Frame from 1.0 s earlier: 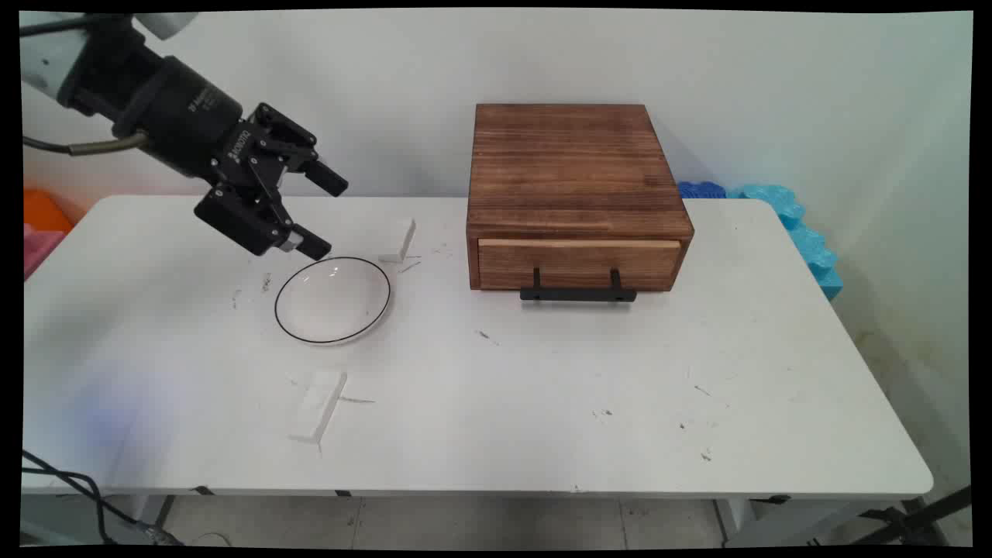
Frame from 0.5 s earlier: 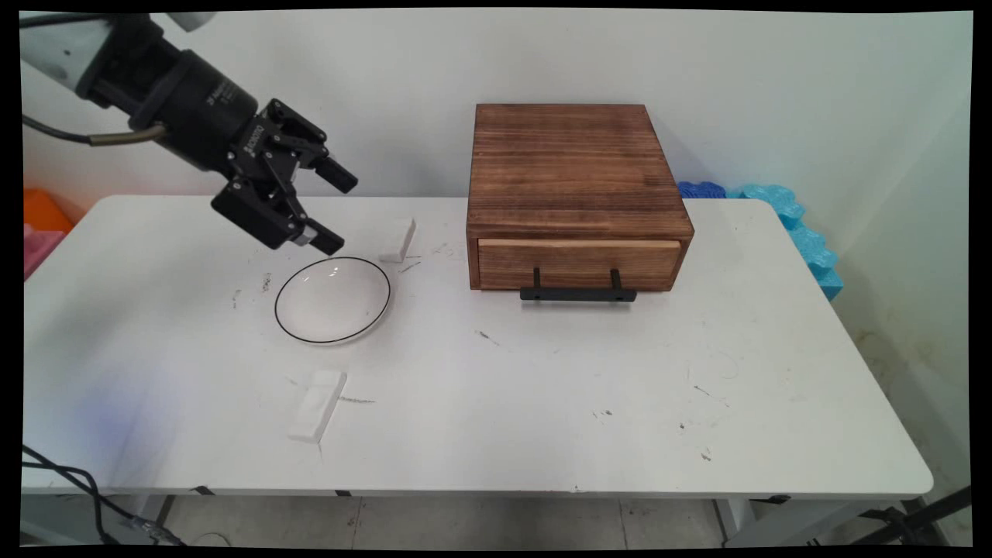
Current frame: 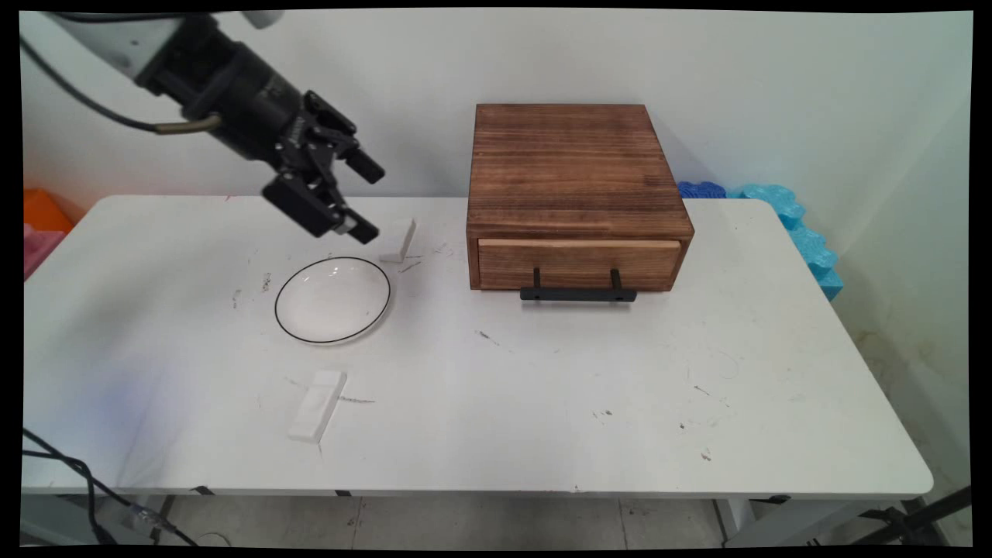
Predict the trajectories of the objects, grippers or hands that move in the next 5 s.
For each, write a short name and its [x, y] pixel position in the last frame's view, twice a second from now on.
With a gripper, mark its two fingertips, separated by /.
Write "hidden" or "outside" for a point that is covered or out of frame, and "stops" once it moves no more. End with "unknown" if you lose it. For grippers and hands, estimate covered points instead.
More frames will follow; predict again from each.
black two-finger gripper: [372, 237]/[380, 177] [439, 241]/[436, 183] [486, 264]/[483, 209] [527, 287]/[524, 237] [554, 307]/[549, 259] [576, 326]/[570, 277] [582, 335]/[576, 284] [587, 344]/[580, 291] [589, 351]/[581, 296] [589, 361]/[581, 303] [586, 376]/[580, 318]

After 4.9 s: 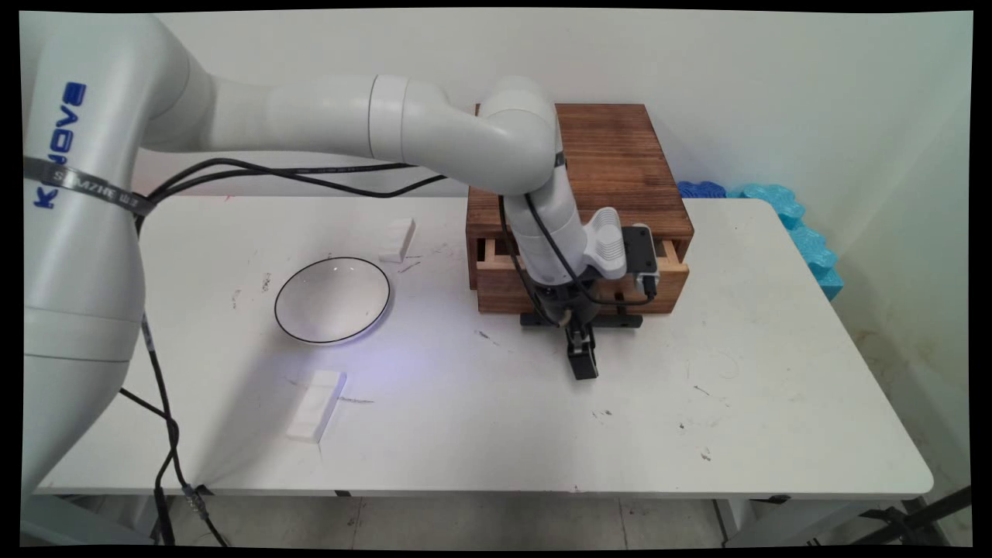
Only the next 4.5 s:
wooden drawer with black handle: [580, 281] [581, 288] [583, 298] [586, 310] [589, 324] [592, 337] [594, 346] stops
silver table knife: hidden hidden hidden [586, 267] [587, 276] [590, 293] [592, 306] [594, 313] stops
silver fork: hidden hidden hidden hidden hidden [600, 351] [601, 365] [601, 372] stops
black two-finger gripper: [586, 374]/[580, 316] [586, 390]/[580, 331] [588, 416]/[582, 352] [588, 448]/[582, 379] [587, 485]/[581, 410] [586, 522]/[580, 440] [578, 545]/[574, 460] [577, 556]/[573, 472] [582, 556]/[577, 476] [584, 556]/[578, 479]

